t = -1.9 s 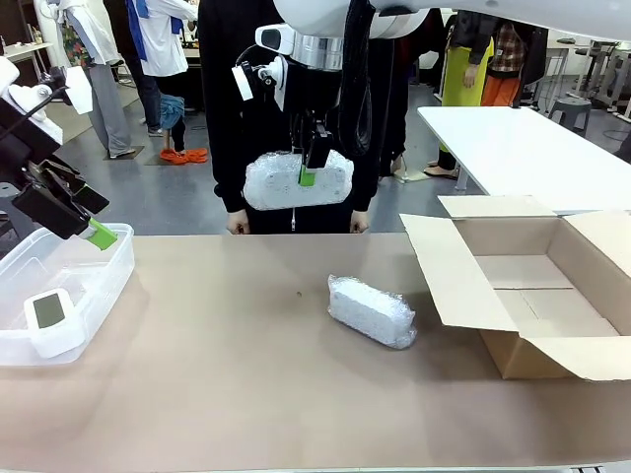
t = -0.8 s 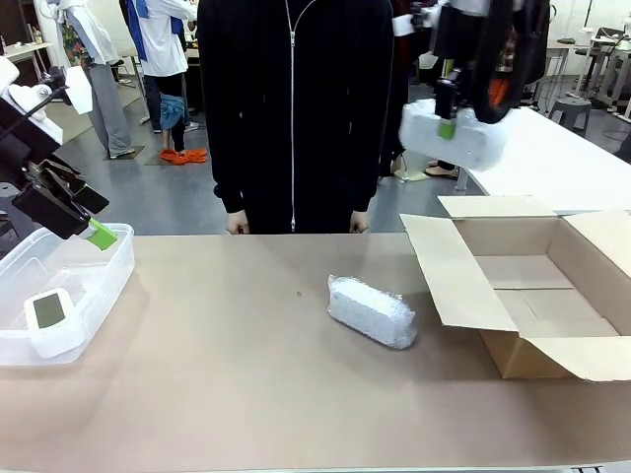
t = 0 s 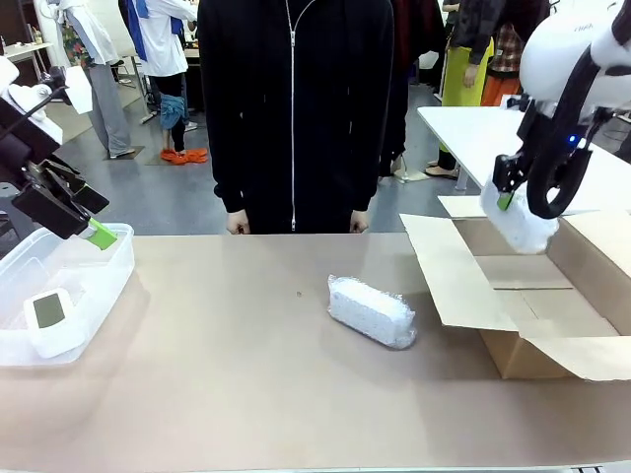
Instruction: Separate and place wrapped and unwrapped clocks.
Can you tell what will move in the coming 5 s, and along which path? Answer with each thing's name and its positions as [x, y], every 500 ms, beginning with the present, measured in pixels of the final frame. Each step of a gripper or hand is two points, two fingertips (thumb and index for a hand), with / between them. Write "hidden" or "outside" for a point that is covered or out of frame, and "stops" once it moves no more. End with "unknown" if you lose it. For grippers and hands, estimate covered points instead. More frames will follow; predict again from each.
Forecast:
bubble-wrapped clock: [520, 214] [514, 235] [508, 256] [508, 277] [505, 282] stops
robot's right gripper: [526, 206]/[501, 207] [513, 244]/[490, 245] [517, 247]/[493, 249] [528, 243]/[487, 246] [537, 217]/[495, 220] [561, 164]/[515, 168] [562, 163]/[514, 167] [562, 163]/[515, 166] [562, 163]/[515, 166] [562, 163]/[515, 166] [481, 128]/[444, 142]

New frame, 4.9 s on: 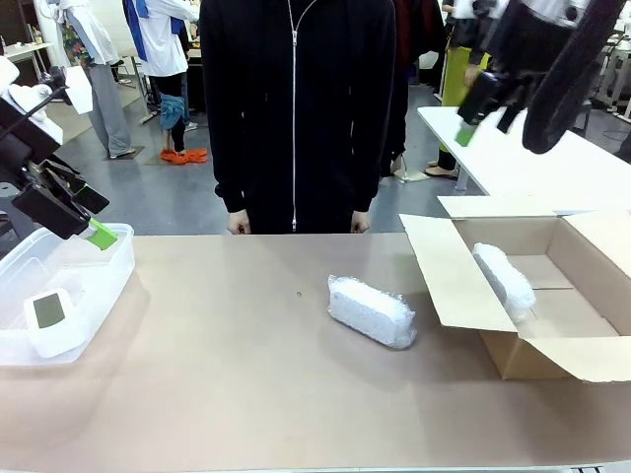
hand on the left: [248, 233]/[242, 235] [248, 233]/[242, 235] [248, 233]/[242, 235] [248, 233]/[242, 235] [248, 233]/[242, 235] [237, 233]/[230, 235] [230, 234]/[222, 236] [235, 234]/[227, 236] [239, 234]/[232, 236] stops
hand on the right: [352, 231]/[358, 233] [352, 231]/[358, 233] [356, 203]/[365, 207] [360, 175]/[371, 182] [357, 110]/[373, 123] [328, 144]/[355, 164] [306, 171]/[341, 196] [306, 171]/[341, 198] [308, 171]/[341, 199] [314, 169]/[342, 197] [319, 169]/[343, 195]
robot's right gripper: [500, 134]/[462, 145] [447, 149]/[418, 168] [438, 181]/[422, 210] [433, 178]/[415, 206] [433, 181]/[416, 209] [433, 181]/[416, 209] [433, 181]/[416, 209] [433, 181]/[416, 209] [433, 181]/[416, 209] [386, 217]/[360, 241] [370, 266]/[348, 290]

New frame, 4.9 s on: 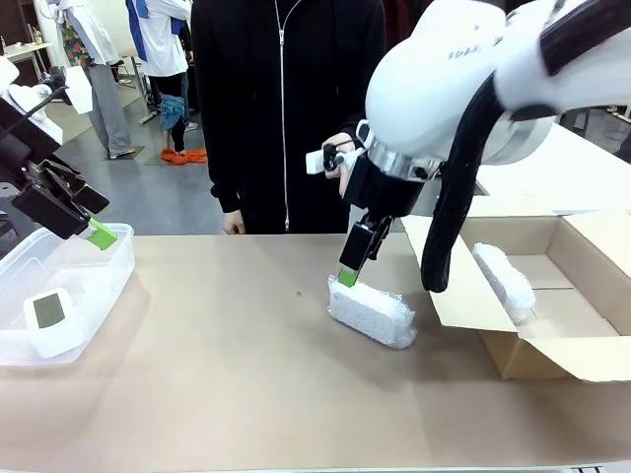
bubble-wrapped clock: [371, 312] [371, 312] [371, 312] [371, 312] [371, 312] [373, 313] [373, 313] [367, 278] [360, 218] [356, 198] [357, 198]
hand on the right: [319, 169]/[342, 195] [319, 169]/[344, 195] [319, 169]/[346, 194] [318, 169]/[348, 194] [318, 169]/[350, 193] [318, 168]/[351, 192] [320, 169]/[352, 192] [325, 143]/[350, 163] outside outside outside
robot's right gripper: [368, 259]/[346, 283] [367, 280]/[346, 306] [372, 281]/[353, 307] [377, 286]/[358, 310] [372, 293]/[349, 318] [373, 299]/[359, 314] [369, 305]/[367, 306] [370, 267]/[354, 280] [365, 189]/[343, 201] [363, 182]/[341, 195] [364, 182]/[341, 195]

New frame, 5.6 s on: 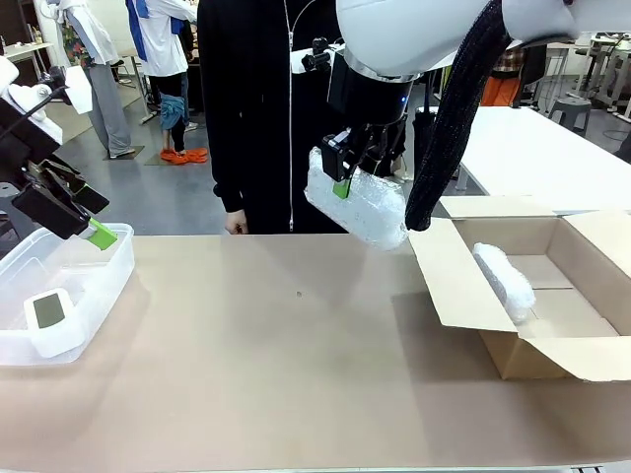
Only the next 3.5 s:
bubble-wrapped clock: [358, 198] [490, 150] [572, 216] [576, 246] [581, 276] [586, 305] stops
robot's right gripper: [367, 179]/[344, 191] [514, 133]/[483, 136] [586, 198]/[555, 196] [568, 241]/[531, 239] [588, 240]/[540, 240] [591, 231]/[538, 232] [612, 176]/[553, 174] [622, 163]/[560, 161]

